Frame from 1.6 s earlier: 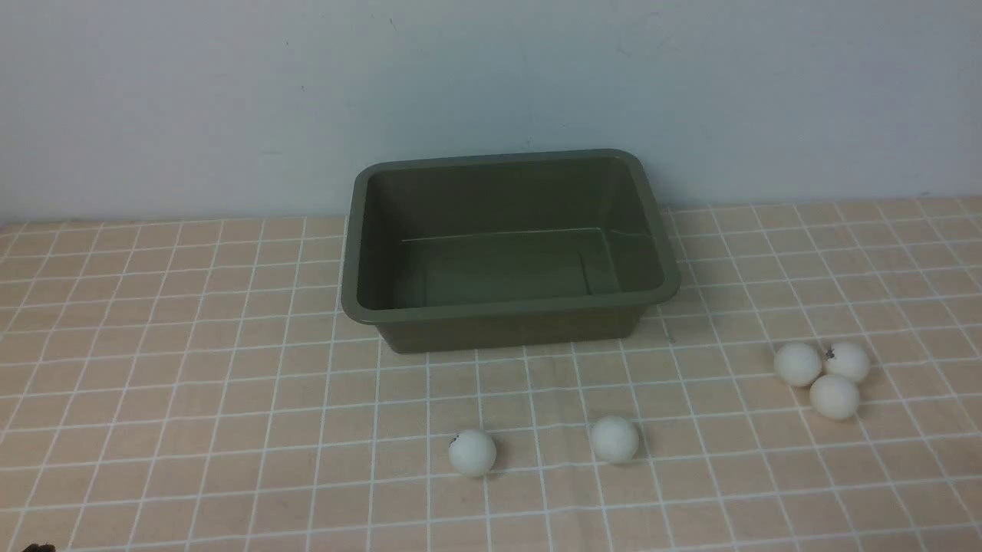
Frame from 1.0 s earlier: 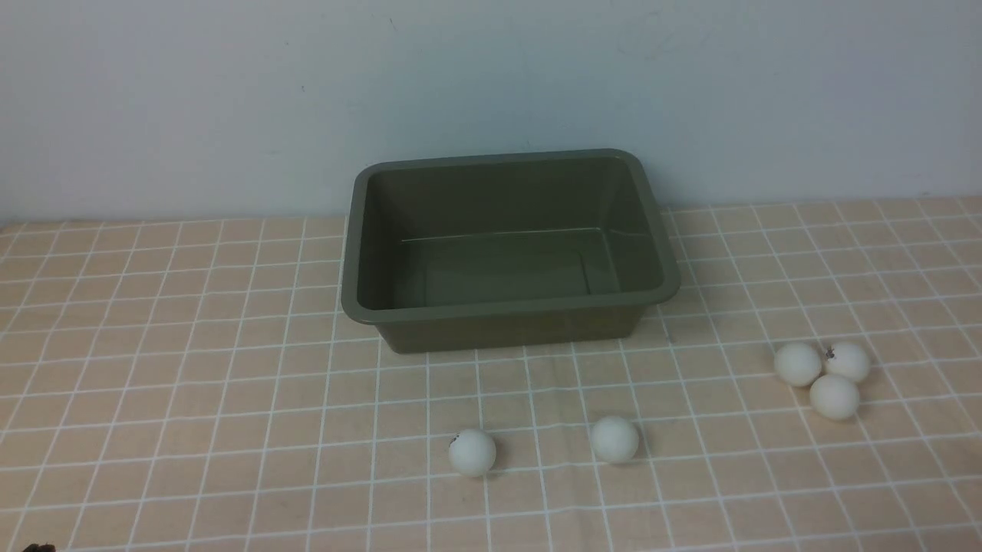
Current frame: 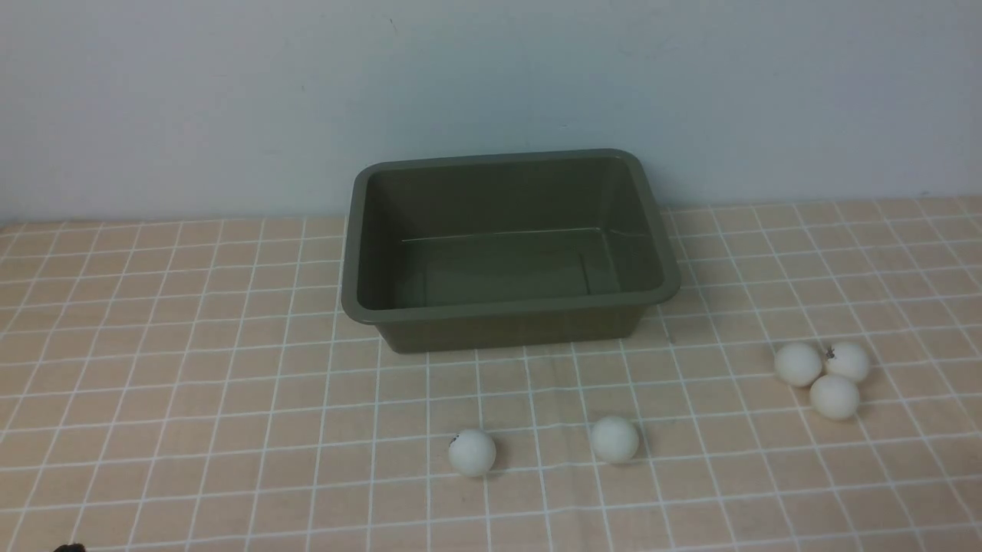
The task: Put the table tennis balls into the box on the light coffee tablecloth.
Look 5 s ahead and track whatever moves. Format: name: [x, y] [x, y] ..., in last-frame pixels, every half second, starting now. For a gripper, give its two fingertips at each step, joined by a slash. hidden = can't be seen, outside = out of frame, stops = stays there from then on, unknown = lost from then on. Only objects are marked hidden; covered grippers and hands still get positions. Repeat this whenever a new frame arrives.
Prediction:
white table tennis ball: [615, 440] [615, 440] [615, 440] [615, 440] [615, 440] [615, 440] [615, 440] [615, 440] [615, 440] [615, 440] [588, 397]
robot's left gripper: outside [139, 547]/[139, 547] [118, 514]/[118, 514] [168, 408]/[168, 408] [274, 471]/[274, 471] [334, 508]/[334, 508] [348, 425]/[348, 425] [285, 416]/[285, 416] stops
robot's right gripper: outside outside outside outside [889, 449]/[889, 449] [803, 442]/[804, 442] [757, 403]/[757, 403] [644, 401]/[659, 395] [604, 429]/[641, 417] [602, 436]/[638, 424] [596, 448]/[631, 438]

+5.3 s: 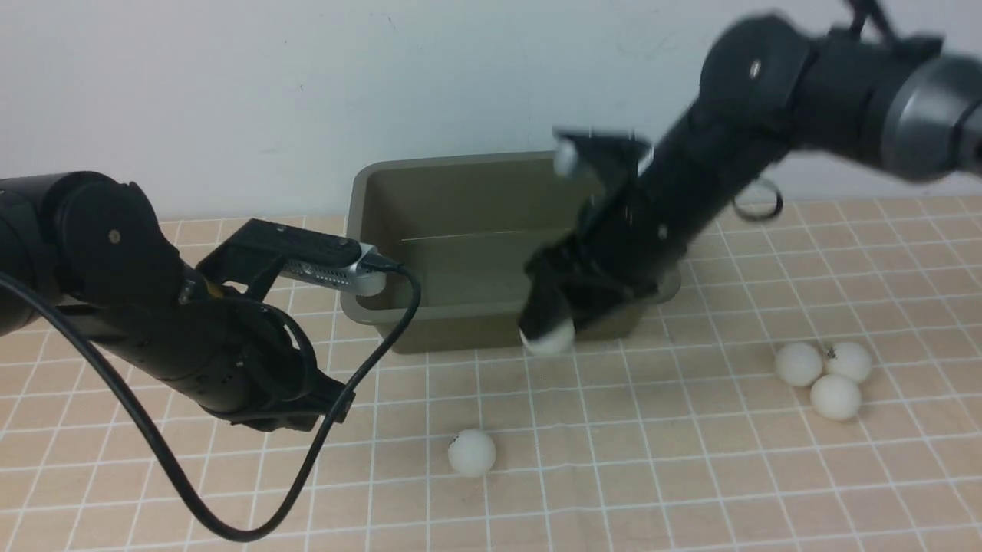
white table tennis ball: [548, 331] [563, 230] [551, 224] [566, 222] [560, 242] [559, 251] [557, 271] stops
white table tennis ball: [473, 452] [473, 452] [473, 452] [473, 452] [473, 452] hidden hidden hidden [492, 271] [471, 257] [457, 260]
robot's left gripper: [312, 419]/[312, 419] [412, 432]/[421, 438] [432, 435]/[463, 459] [455, 391]/[498, 429] [466, 403]/[506, 441] [471, 420]/[510, 457] [482, 441]/[508, 466] [505, 411]/[532, 433] [450, 212]/[480, 228] [453, 213]/[481, 224] [451, 223]/[484, 237]
robot's right gripper: [535, 336]/[569, 329] [547, 230]/[581, 215] [535, 227]/[568, 214] [548, 226]/[580, 214] [545, 246]/[576, 234] [542, 249]/[576, 236] [558, 203]/[601, 187] [829, 69]/[892, 53] [855, 264]/[912, 256] [832, 306]/[888, 306] [834, 333]/[890, 333]

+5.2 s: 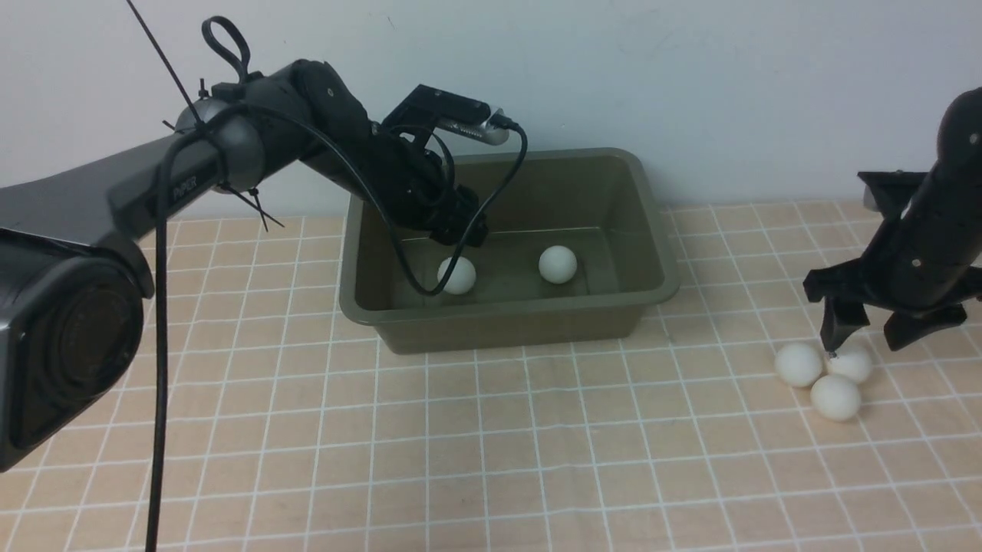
white table tennis ball: [456, 274] [465, 285] [480, 297] [493, 301] [500, 293] [505, 292] [506, 293] [501, 293] [492, 288] stops
white table tennis ball: [849, 363] [849, 363] [867, 362] [804, 259] [651, 227] [603, 261] hidden [537, 310] stops
white table tennis ball: [798, 363] [798, 363] [798, 363] [798, 363] [798, 363] [798, 363] [798, 363] [798, 363] [797, 358] [794, 334] [791, 309]
robot's left gripper: [452, 223]/[484, 237] [454, 143]/[489, 159] outside/[443, 3] outside [37, 203]/[37, 203] [100, 366]/[100, 366] [110, 389]/[110, 389] [111, 355]/[111, 355] stops
robot's right gripper: [831, 343]/[887, 343] [831, 351]/[880, 351] [839, 363]/[882, 361] [775, 263]/[816, 261] [603, 205]/[640, 197] [575, 258]/[609, 251] [569, 240]/[611, 229] [708, 190]/[759, 170] [802, 308]/[852, 290] [779, 356]/[825, 338] [774, 369]/[810, 355]

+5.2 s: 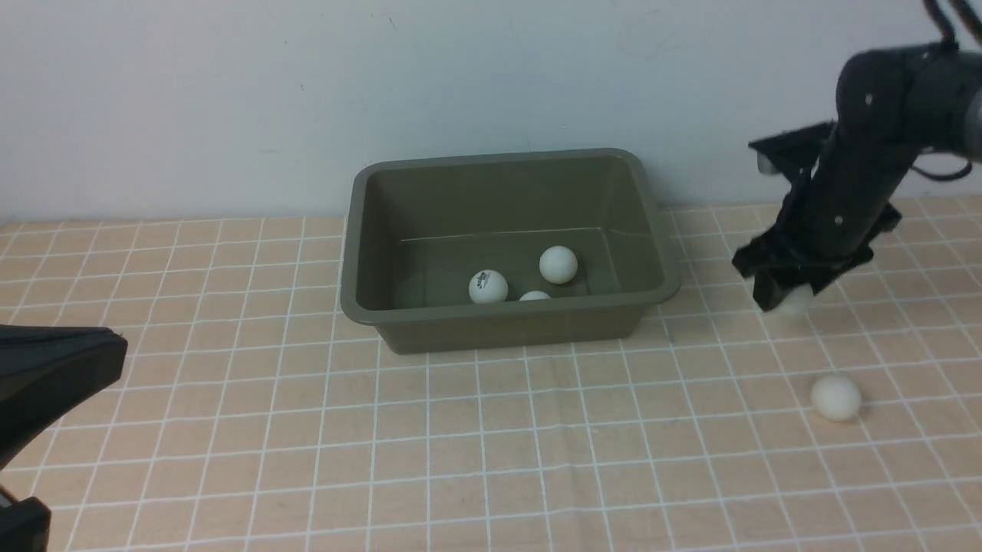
white table tennis ball: [558, 265] [558, 265] [561, 268] [563, 270] [563, 270] [563, 270] [563, 270] [563, 270] [557, 258] [547, 239] [542, 233]
white table tennis ball: [535, 310] [535, 310] [535, 311] [535, 311] [535, 311] [535, 311] [535, 311] [535, 311] [497, 312] [434, 314] [407, 309]
white table tennis ball: [790, 299] [669, 247] [610, 272] [597, 233] stops
white table tennis ball: [835, 397] [835, 397] [835, 397] [835, 397] [835, 397] [835, 397] [835, 400] [696, 255] [626, 217] [604, 253] [594, 261]
robot's left gripper: [110, 351]/[110, 351] [110, 351]/[110, 351] [110, 351]/[110, 351] [110, 352]/[110, 352] [110, 352]/[110, 352] [110, 353]/[110, 353] [111, 354]/[111, 354] [111, 354]/[111, 354] [111, 354]/[111, 354] [95, 374]/[95, 374] [29, 532]/[29, 532]
robot's right gripper: [767, 306]/[802, 293] [610, 227]/[642, 215] [584, 275]/[624, 255] [743, 114]/[803, 92] [849, 323]/[911, 304] [818, 371]/[874, 353] [808, 415]/[854, 400] [720, 255]/[758, 251] [551, 232]/[587, 219] [590, 188]/[631, 169] [902, 56]/[933, 44]

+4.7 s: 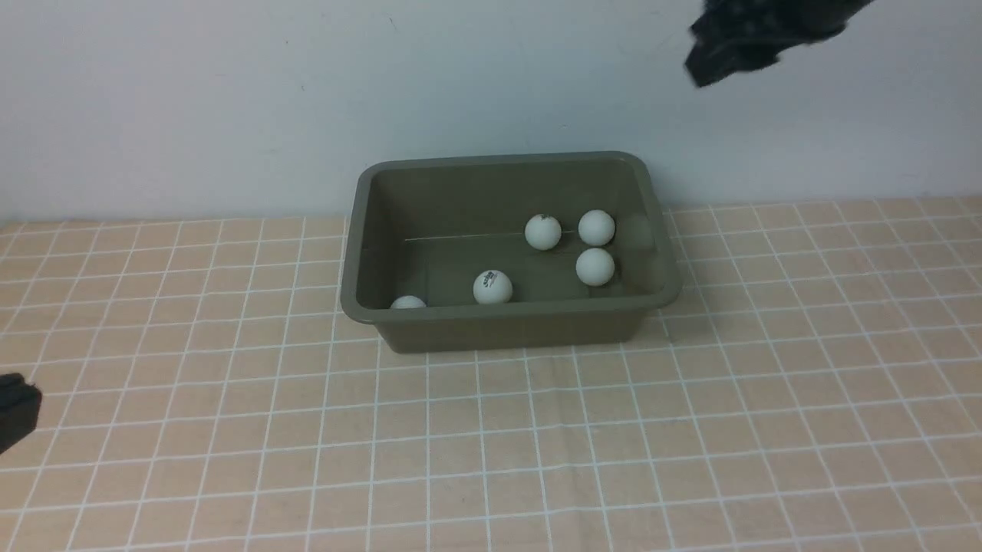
white table tennis ball: [408, 314] [407, 305] [413, 296] [416, 285] stops
robot's left gripper: [24, 396]/[24, 396] outside outside outside outside outside outside outside [1, 467]/[1, 467] [52, 519]/[52, 519] [59, 532]/[59, 532]
robot's right gripper: [705, 71]/[742, 55] outside outside outside outside outside outside outside stops

